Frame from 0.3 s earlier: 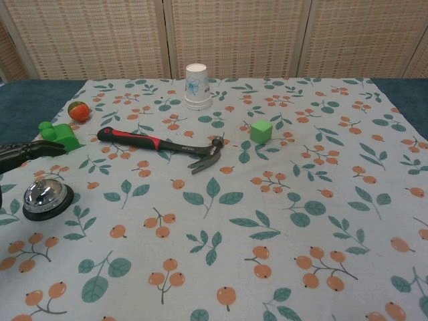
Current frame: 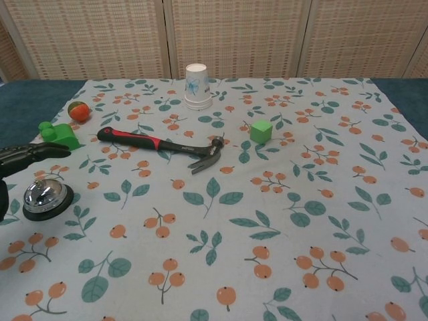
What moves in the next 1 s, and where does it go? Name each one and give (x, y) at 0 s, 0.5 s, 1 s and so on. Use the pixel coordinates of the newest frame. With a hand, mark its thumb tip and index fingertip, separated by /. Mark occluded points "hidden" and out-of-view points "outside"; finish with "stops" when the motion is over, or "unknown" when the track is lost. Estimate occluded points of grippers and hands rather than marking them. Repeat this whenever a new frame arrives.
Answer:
black and silver robot hand: (2, 183)/(70, 154) (32, 202)/(85, 173) (31, 195)/(85, 165)

